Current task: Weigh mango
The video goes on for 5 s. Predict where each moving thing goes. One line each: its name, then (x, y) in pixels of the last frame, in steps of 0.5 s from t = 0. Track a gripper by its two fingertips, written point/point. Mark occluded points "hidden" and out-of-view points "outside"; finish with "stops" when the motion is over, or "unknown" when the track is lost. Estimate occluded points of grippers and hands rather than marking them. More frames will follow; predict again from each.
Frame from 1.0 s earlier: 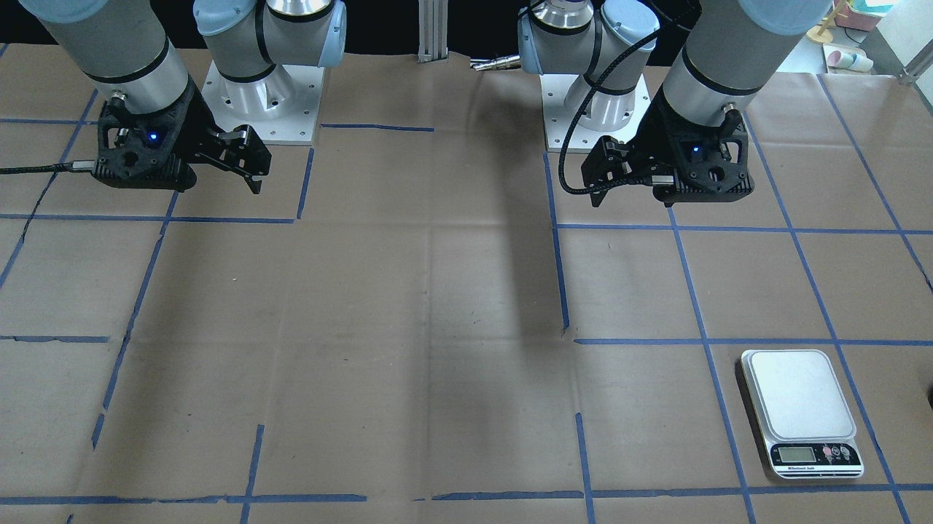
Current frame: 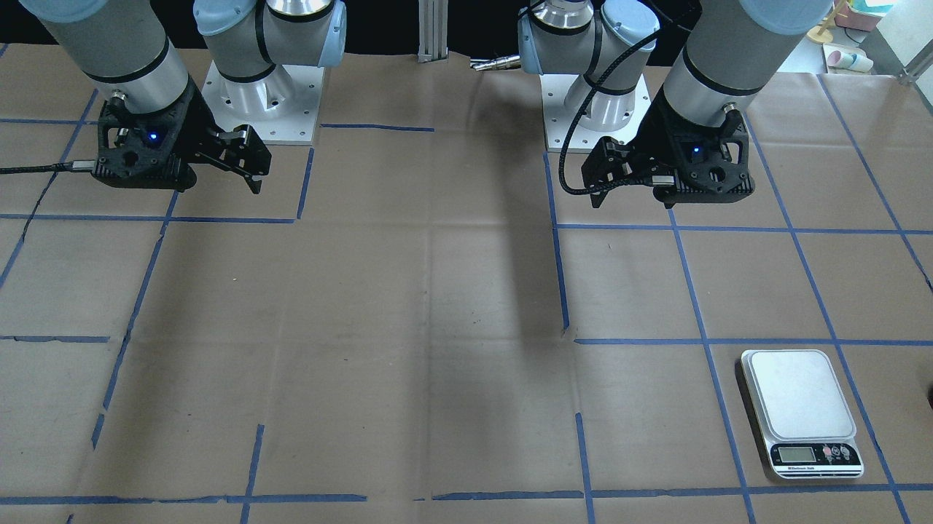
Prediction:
red-yellow mango: hidden hidden hidden hidden hidden hidden hidden hidden hidden (905, 394) (849, 395)
robot's left gripper: (662, 202)/(597, 201) (672, 206)/(607, 206) (751, 230)/(689, 228) (881, 296)/(821, 287) outside/(932, 366) outside outside outside outside (916, 410)/(884, 407) (842, 396)/(810, 392)

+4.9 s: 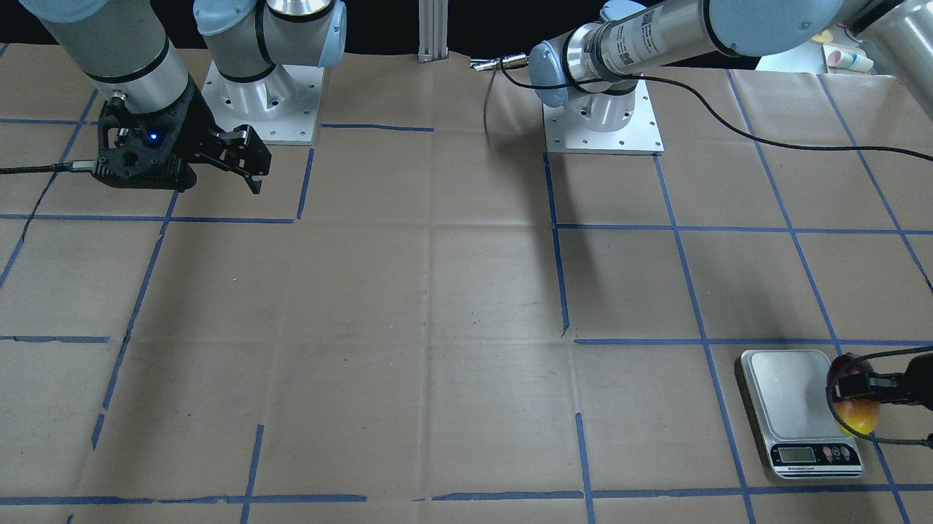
red-yellow mango: (854, 394) (834, 398) (825, 397) stops
robot's left gripper: (850, 396)/(818, 392) (834, 398)/(802, 395) (837, 403)/(801, 399) (854, 399)/(804, 392) (880, 352)/(818, 348) (745, 278)/(674, 272) (680, 229)/(612, 226) (681, 219)/(612, 216) stops

